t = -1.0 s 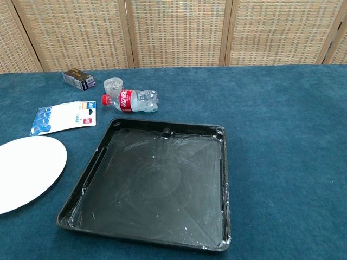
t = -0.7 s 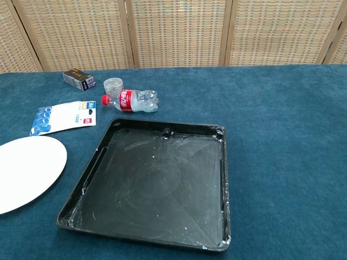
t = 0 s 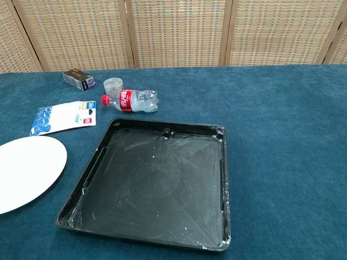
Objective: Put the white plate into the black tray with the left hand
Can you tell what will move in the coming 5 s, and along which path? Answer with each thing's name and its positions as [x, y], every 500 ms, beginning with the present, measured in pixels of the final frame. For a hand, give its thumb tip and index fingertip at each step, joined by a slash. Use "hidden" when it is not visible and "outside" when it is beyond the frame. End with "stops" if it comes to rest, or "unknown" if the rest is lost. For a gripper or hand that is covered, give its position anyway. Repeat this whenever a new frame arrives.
white plate: [13, 175] [13, 175] [15, 172] [17, 168] [19, 161] [20, 136] [65, 75] [130, 110] [155, 156] [160, 180] [158, 184]
five-fingered robot hand: outside outside outside outside outside outside [29, 42]/[34, 38] [87, 86]/[95, 85] [117, 133]/[124, 129] [106, 171]/[126, 141] [90, 163]/[136, 101]

